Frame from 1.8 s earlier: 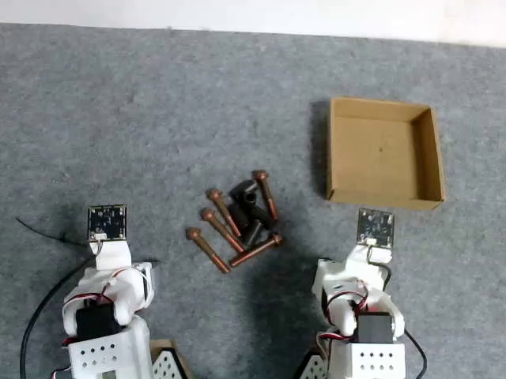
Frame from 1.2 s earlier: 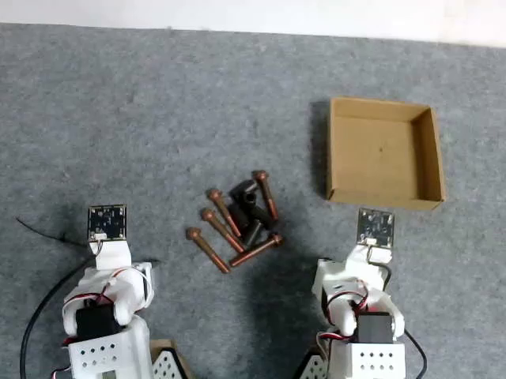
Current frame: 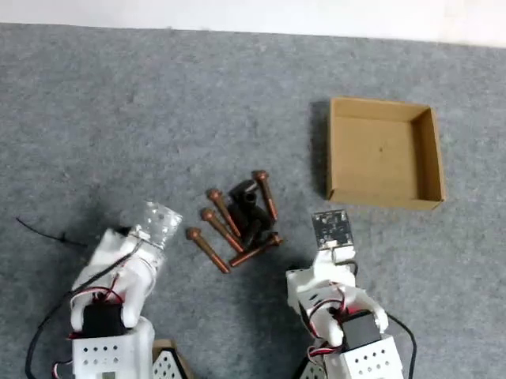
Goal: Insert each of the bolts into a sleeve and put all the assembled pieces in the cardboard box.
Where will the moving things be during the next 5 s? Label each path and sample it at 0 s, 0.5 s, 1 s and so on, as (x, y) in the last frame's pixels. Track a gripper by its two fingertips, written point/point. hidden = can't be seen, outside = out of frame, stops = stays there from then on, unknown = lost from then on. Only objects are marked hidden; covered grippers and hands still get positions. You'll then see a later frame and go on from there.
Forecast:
copper bolt: (257, 249) (257, 249) (257, 249) (257, 249) (257, 249) (257, 249) (258, 255) (262, 271) stops
black sleeve: (263, 217) (263, 217) (263, 217) hidden hidden hidden hidden (277, 231) stops
black sleeve: (248, 201) (248, 201) (248, 201) hidden hidden hidden hidden (258, 217) stops
left gripper: (128, 230)/(144, 241) (121, 181)/(169, 194) (152, 188)/(199, 191) (141, 191)/(188, 189) (133, 193)/(179, 188) stops
right gripper: (319, 270)/(330, 268) (353, 231)/(376, 235) (308, 233)/(338, 227) (274, 221)/(299, 211) (245, 209)/(267, 197) (248, 211)/(270, 200) (253, 214)/(275, 204) (273, 213)/(295, 204) (282, 207)/(306, 198) (272, 219)/(295, 210) (273, 227)/(296, 219)

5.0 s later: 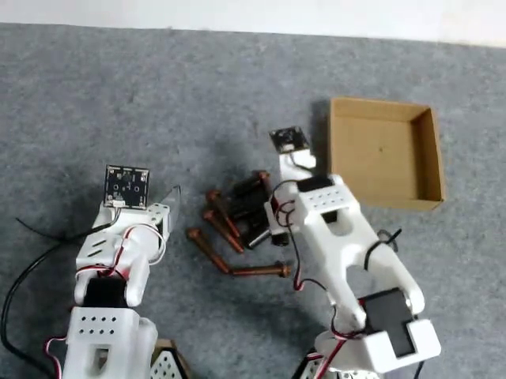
right gripper: (273, 227)/(296, 219) (272, 227)/(295, 219) (271, 228)/(293, 220) (268, 232)/(289, 224) (267, 234)/(286, 226) (267, 233)/(283, 226) (267, 233)/(282, 226) (269, 233)/(283, 227) (281, 224)/(295, 218) (290, 216)/(305, 211) (287, 213)/(303, 209)

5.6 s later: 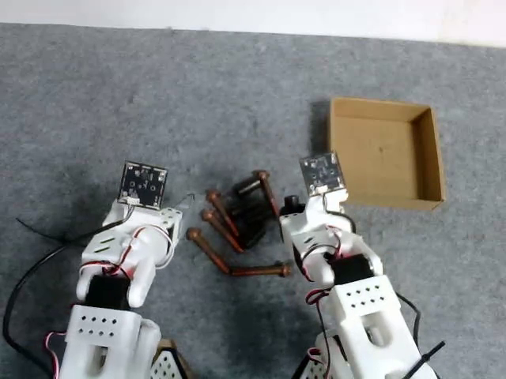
copper bolt: (207, 249) (207, 249) (207, 249) (207, 249) (207, 249) (207, 249) (207, 249) (207, 249) (203, 243) (191, 227) (180, 212)
black sleeve: (293, 208) (293, 208) (293, 208) (292, 207) (291, 206) (291, 206) (291, 206) (291, 206) (289, 204) (284, 201) (279, 197)
left gripper: (145, 194)/(193, 195) (161, 202)/(205, 207) (188, 219)/(235, 212) (190, 229)/(228, 222) (192, 240)/(222, 232) (194, 246)/(216, 238) (195, 246)/(210, 239) (196, 246)/(207, 240) (192, 238)/(201, 233) (181, 219)/(191, 215) (170, 201)/(181, 197)
right gripper: (285, 210)/(301, 206) (285, 210)/(301, 206) (285, 209)/(301, 205) (284, 209)/(301, 205) (283, 208)/(300, 204) (283, 208)/(300, 204) (283, 208)/(300, 204) (283, 208)/(300, 204) (281, 206)/(298, 202) (276, 203)/(292, 198) (271, 199)/(287, 193)

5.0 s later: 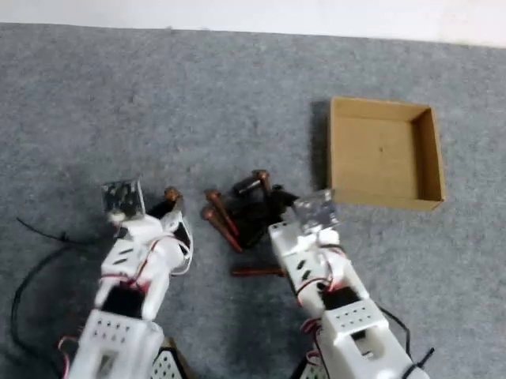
copper bolt: (180, 212) (175, 201) (176, 201) (177, 185) (199, 192) (206, 198) (201, 194) (201, 192) (202, 189) (207, 186) (207, 188)
black sleeve: (279, 197) (224, 220) (219, 225) (217, 222) (219, 220) stops
left gripper: (170, 201)/(181, 197) (162, 188)/(176, 183) (162, 189)/(176, 183) (161, 173)/(176, 168) (184, 179)/(199, 174) (191, 184)/(206, 179) (185, 180)/(200, 175) (185, 178)/(200, 172) (184, 175)/(200, 169) (189, 172)/(204, 165) (190, 174)/(205, 167)
right gripper: (271, 199)/(287, 193) (217, 223)/(232, 215) (212, 228)/(226, 220) (210, 226)/(224, 217) (211, 224)/(226, 214) stops

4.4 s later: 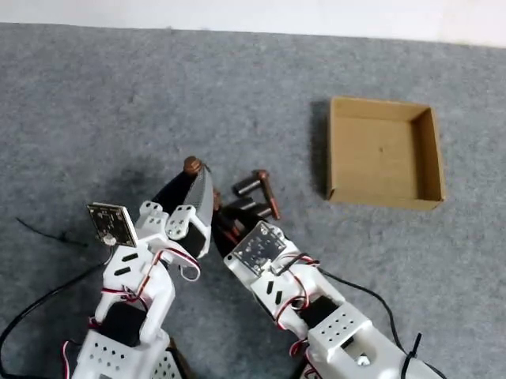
copper bolt: (206, 186) (207, 186) (209, 193) (220, 203) (231, 213) (242, 219) (256, 206) (265, 198) stops
black sleeve: (221, 216) (220, 218) (220, 218) (227, 218) (233, 219) (242, 217) (256, 205) (264, 197) stops
left gripper: (189, 171)/(204, 165) (190, 172)/(205, 166) (192, 179)/(206, 174) (196, 185)/(226, 186) (199, 191)/(246, 199) (195, 192)/(254, 202) (156, 179)/(210, 169) (133, 171)/(184, 150) stops
right gripper: (214, 220)/(229, 210) (213, 222)/(227, 212) (213, 222)/(227, 212) (219, 222)/(234, 213) (226, 222)/(240, 213) (234, 220)/(249, 211) (247, 208)/(262, 198) (255, 201)/(270, 191) stops

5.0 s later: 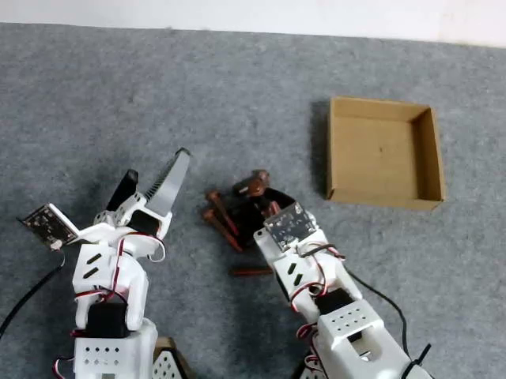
copper bolt: (265, 198) (265, 198) (265, 198) (265, 198) (297, 192) (352, 156) (388, 141) hidden hidden (391, 146) (391, 146)
black sleeve: (264, 197) (264, 197) (264, 197) (264, 197) (296, 191) (352, 156) hidden hidden hidden (391, 147) (391, 147)
right gripper: (255, 201)/(270, 191) (255, 201)/(270, 191) (255, 201)/(270, 191) (255, 201)/(270, 191) (286, 190)/(302, 183) (341, 150)/(359, 149) (379, 137)/(396, 140) (385, 137)/(407, 142) (349, 152)/(378, 153) (258, 202)/(283, 189) (258, 212)/(282, 204)

